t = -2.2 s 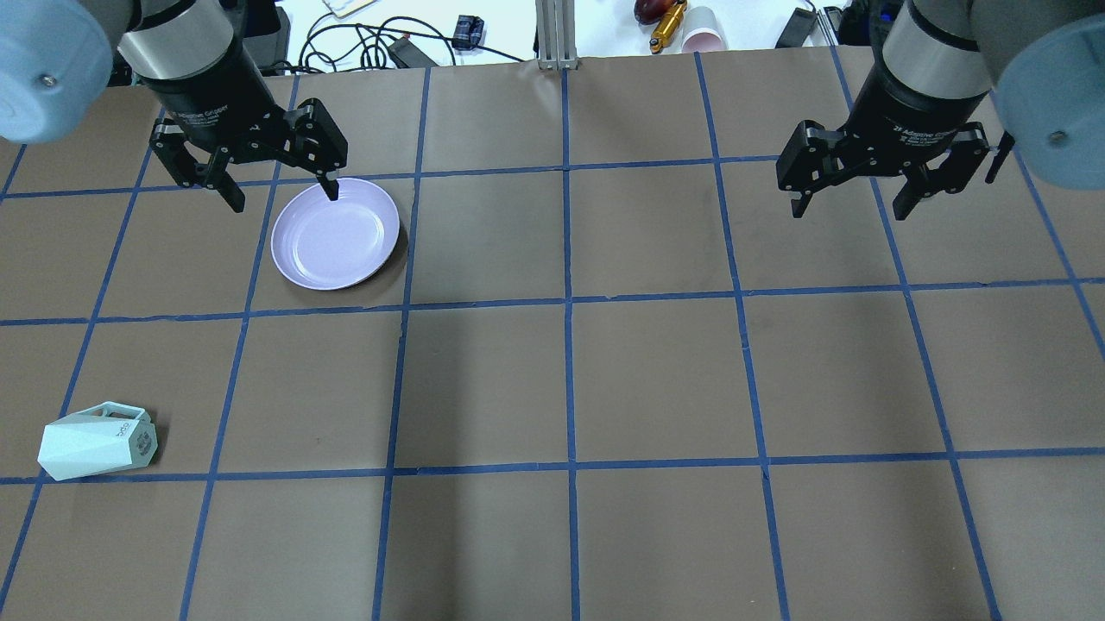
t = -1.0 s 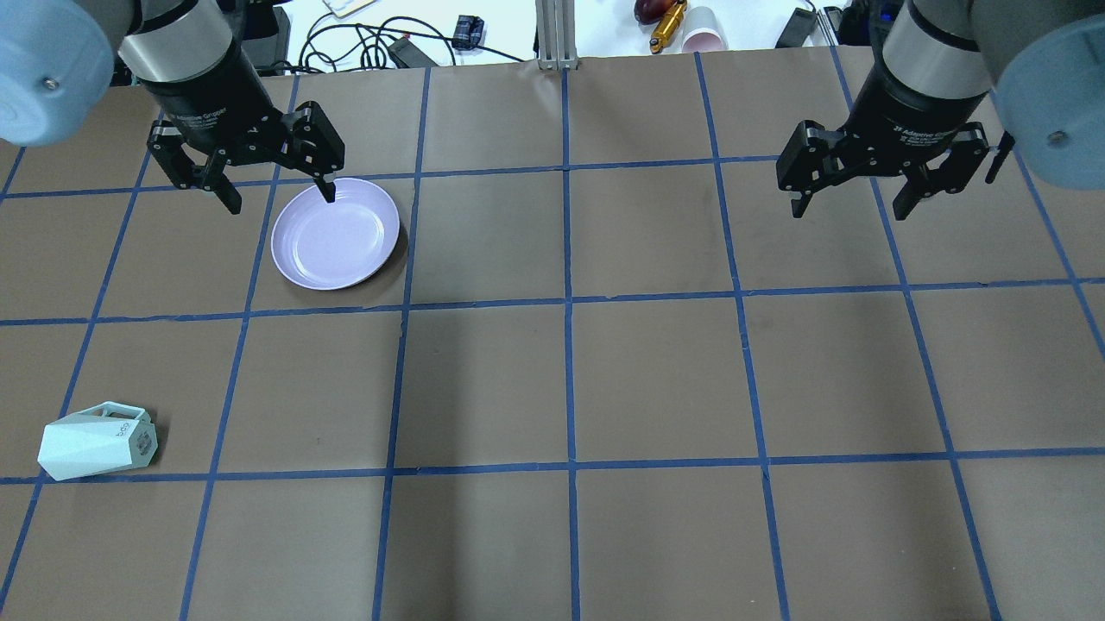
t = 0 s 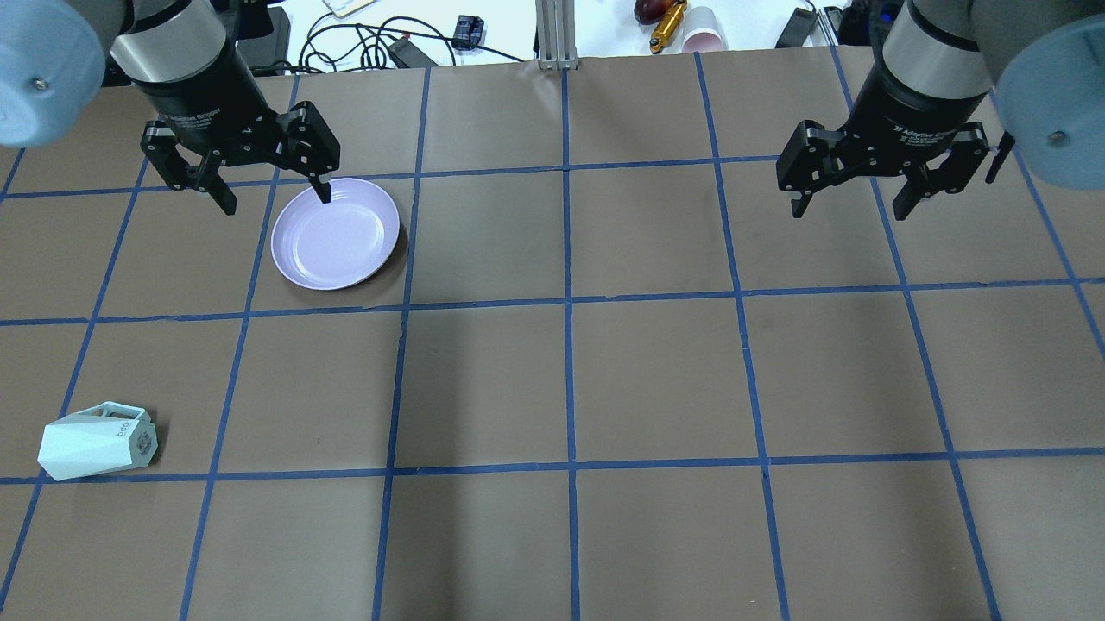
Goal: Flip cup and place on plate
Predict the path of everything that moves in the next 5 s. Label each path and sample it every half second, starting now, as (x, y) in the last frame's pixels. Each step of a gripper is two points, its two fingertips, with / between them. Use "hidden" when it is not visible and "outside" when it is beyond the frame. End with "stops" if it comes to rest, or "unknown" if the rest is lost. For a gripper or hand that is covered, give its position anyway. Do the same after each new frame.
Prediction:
robot's left gripper: (238, 210)/(325, 199) (164, 210)/(249, 189) (53, 223)/(138, 198) outside/(45, 239) outside/(16, 314) outside/(15, 362) outside/(23, 398) (29, 429)/(45, 427) (49, 446)/(61, 440) (67, 448)/(76, 440) (81, 444)/(87, 436)

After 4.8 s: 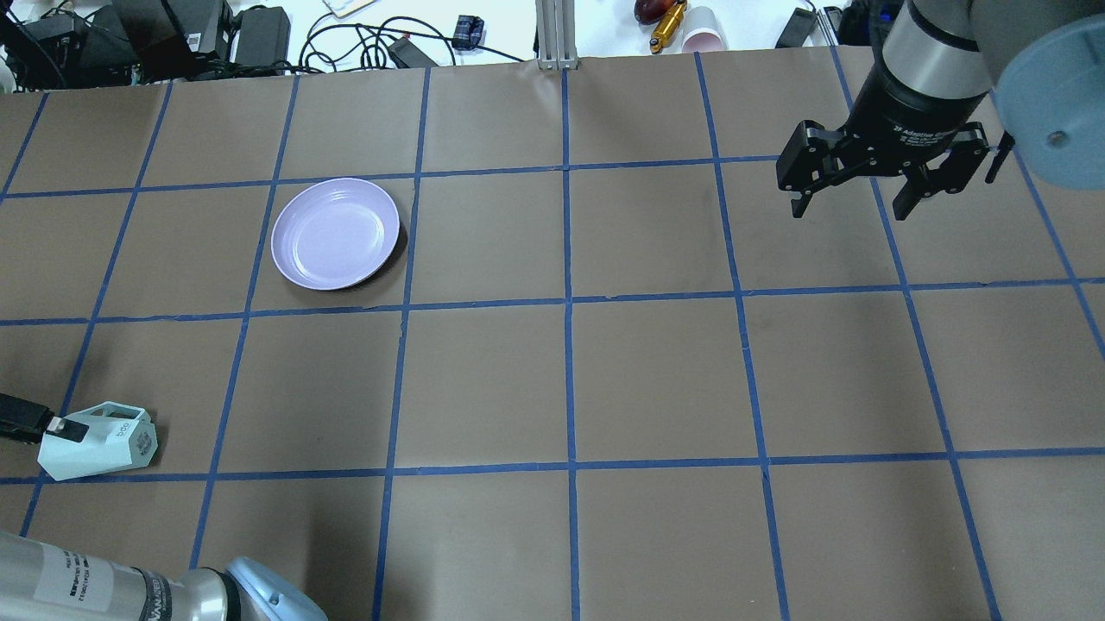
mint green faceted cup: (98, 442) (86, 430) (68, 414) (57, 376) (58, 303) (90, 234) (175, 198) (255, 190) (295, 201) (310, 215) (317, 225)
robot's left gripper: (76, 444)/(83, 435) (85, 440)/(89, 436) (71, 419)/(72, 418) (48, 388)/(50, 387) (42, 305)/(44, 304) (108, 228)/(111, 228) (209, 184)/(212, 185) (286, 180)/(289, 181) (326, 202)/(328, 202) (335, 216)/(337, 216) (337, 226)/(341, 227)

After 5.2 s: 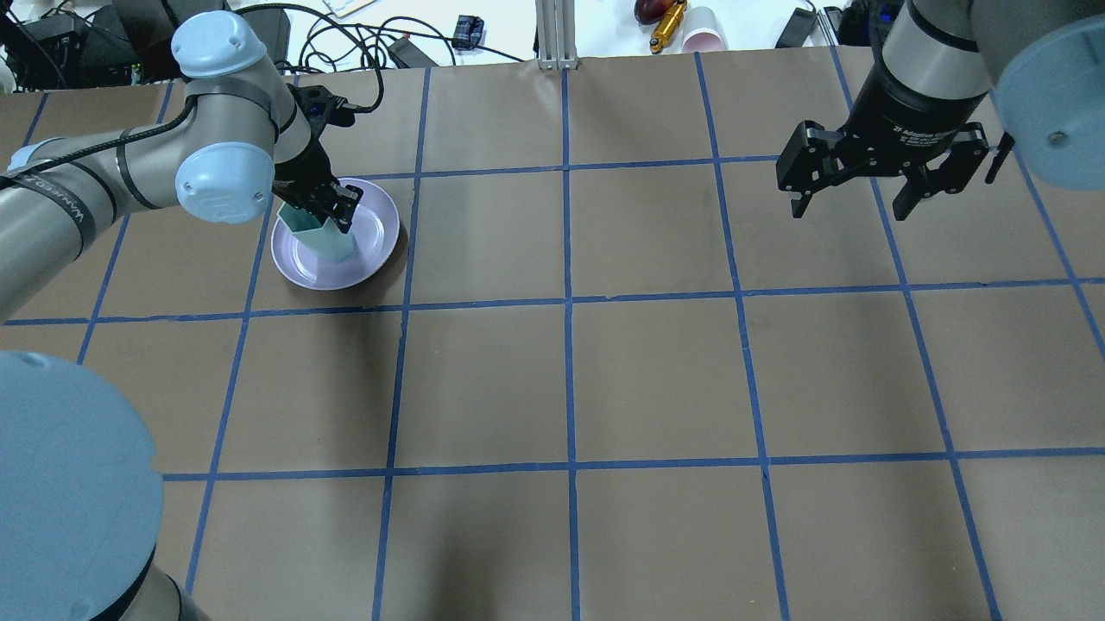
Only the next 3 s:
robot's left gripper: (335, 226)/(346, 229) (309, 201)/(360, 212) (281, 177)/(346, 184) (253, 170)/(327, 171) (267, 175)/(348, 169) (255, 183)/(339, 178) (252, 191)/(336, 186)

